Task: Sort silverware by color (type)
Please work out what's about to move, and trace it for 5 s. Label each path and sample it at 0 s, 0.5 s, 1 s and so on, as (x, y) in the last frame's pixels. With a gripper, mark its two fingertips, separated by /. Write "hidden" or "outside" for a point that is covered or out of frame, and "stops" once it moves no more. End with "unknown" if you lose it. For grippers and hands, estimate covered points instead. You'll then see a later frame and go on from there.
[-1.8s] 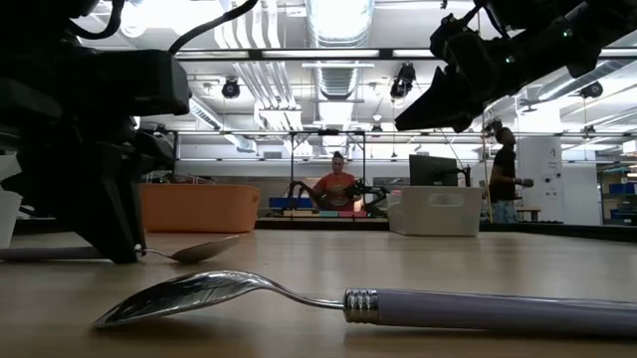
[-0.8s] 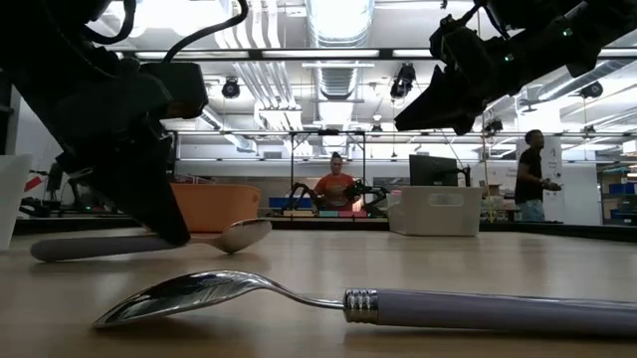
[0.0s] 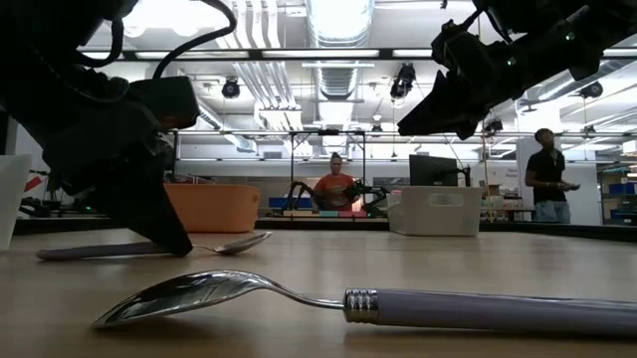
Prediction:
spoon with purple handle: (155, 248) (163, 247) (171, 246) (178, 246) (178, 246) (178, 246) (177, 246) (179, 246) (189, 245) stops
robot's left gripper: (183, 250)/(187, 252) (187, 253)/(190, 255) (199, 242)/(199, 242) (219, 212)/(219, 212) (164, 179)/(164, 179) (188, 218)/(184, 221) (208, 256)/(208, 266) (213, 265)/(214, 266) (245, 214)/(245, 214) (246, 130)/(246, 130) (230, 109)/(230, 109)
robot's right gripper: (397, 129)/(399, 132) (399, 131)/(400, 134) (399, 133)/(400, 136) (399, 133)/(400, 135) (399, 132)/(399, 134) (403, 140)/(404, 142) stops

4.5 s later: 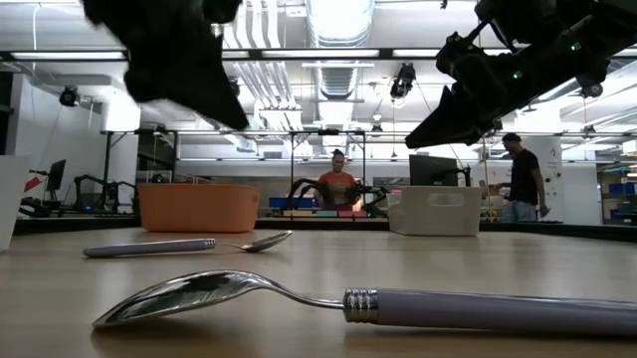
spoon with purple handle: (189, 245) (189, 245) (189, 245) (196, 245) (206, 244) (241, 238) (265, 237) (270, 239) (270, 239) (270, 239) (275, 237)
robot's left gripper: (246, 130)/(246, 130) (230, 109)/(230, 109) (236, 212)/(237, 215) (239, 250)/(243, 255) (240, 265)/(240, 265) (269, 216)/(269, 216) (268, 210)/(268, 210) (273, 221)/(273, 221) (267, 212)/(267, 212) (276, 230)/(265, 233) (266, 253)/(261, 255)

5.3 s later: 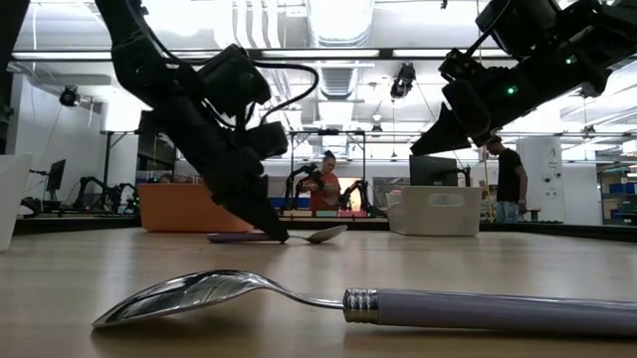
spoon with purple handle: (278, 237) (288, 236) (295, 236) (295, 237) (292, 237) (286, 238) stops
robot's left gripper: (278, 249)/(278, 249) (299, 227)/(299, 227) (300, 225)/(300, 225) (307, 211)/(307, 211) (284, 231)/(284, 231) (276, 236)/(276, 236) (287, 224)/(287, 224) (245, 238)/(245, 238) (233, 247)/(233, 247) (225, 251)/(225, 251) (234, 248)/(234, 248)
robot's right gripper: (410, 153)/(412, 154) (414, 159)/(416, 160) (416, 161)/(418, 162) (397, 140)/(399, 143) (369, 158)/(369, 159) (333, 214)/(333, 214) (345, 230)/(345, 230) (348, 228)/(348, 228) (349, 229)/(349, 229) (356, 211)/(356, 211) (371, 245)/(371, 245)

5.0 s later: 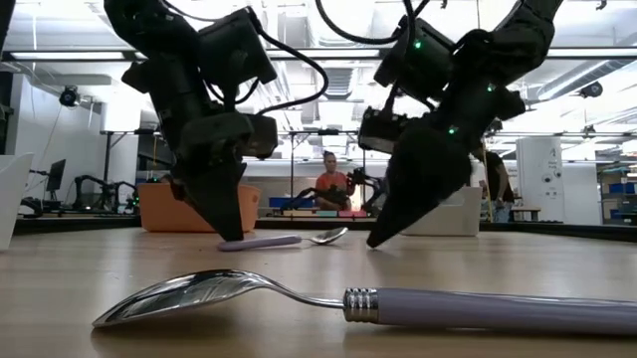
spoon with purple handle: (285, 241) (285, 241) (286, 241) (286, 241) (285, 240) (282, 238) (280, 237) (160, 120) (40, 3) hidden hidden
robot's left gripper: (234, 248)/(234, 248) (245, 239)/(245, 239) (287, 194)/(287, 194) (293, 194)/(296, 196) (293, 233)/(303, 241) (288, 260)/(291, 262) (291, 239)/(294, 240) (285, 148)/(288, 147) (70, 3)/outside outside outside
robot's right gripper: (371, 245)/(371, 245) (344, 219)/(345, 219) (375, 190)/(375, 190) (374, 179)/(374, 179) (371, 180)/(371, 180) (370, 178)/(370, 178) (370, 178)/(370, 178) (372, 181)/(372, 181) (366, 177)/(366, 177) (362, 171)/(362, 171) (362, 171)/(362, 172)

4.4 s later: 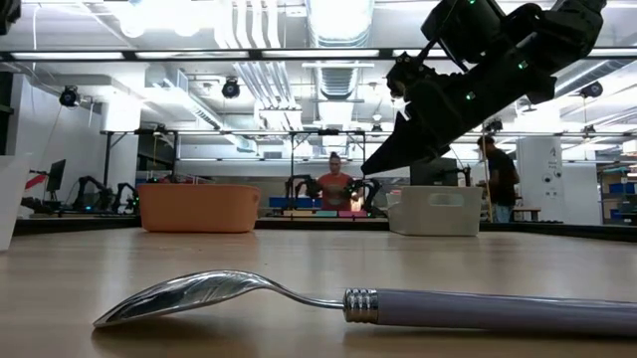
robot's left gripper: outside outside outside outside (173, 126)/(170, 126) (247, 142)/(241, 141) (289, 90)/(288, 88) (292, 95)/(293, 94) (294, 92)/(295, 91) (296, 89)/(297, 87) (303, 76)/(305, 73)
robot's right gripper: (362, 171)/(362, 171) (362, 171)/(362, 172) (362, 172)/(362, 172) (363, 173)/(363, 174) (386, 167)/(386, 168) (469, 164)/(469, 165) outside outside outside outside outside

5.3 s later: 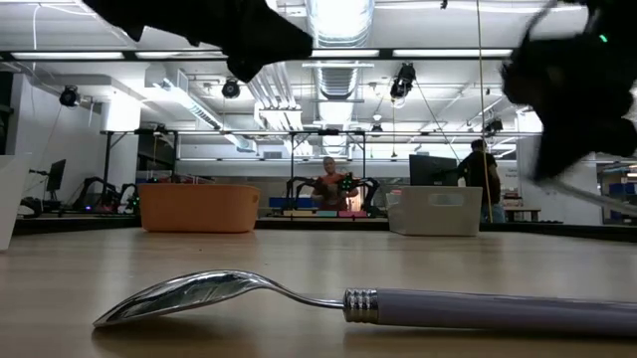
spoon with mint green handle: (601, 200) (458, 104) (387, 32) hidden hidden hidden hidden hidden hidden (515, 250) (518, 251)
robot's left gripper: (311, 53)/(311, 46) (300, 39)/(299, 30) (303, 23)/(302, 5) (342, 23)/outside outside outside outside outside outside (378, 47)/(378, 47) (358, 14)/(358, 14)
robot's right gripper: (554, 191)/(556, 192) (409, 47)/(410, 48) outside outside outside outside outside outside outside (397, 63)/(397, 63) (396, 152)/(396, 153)

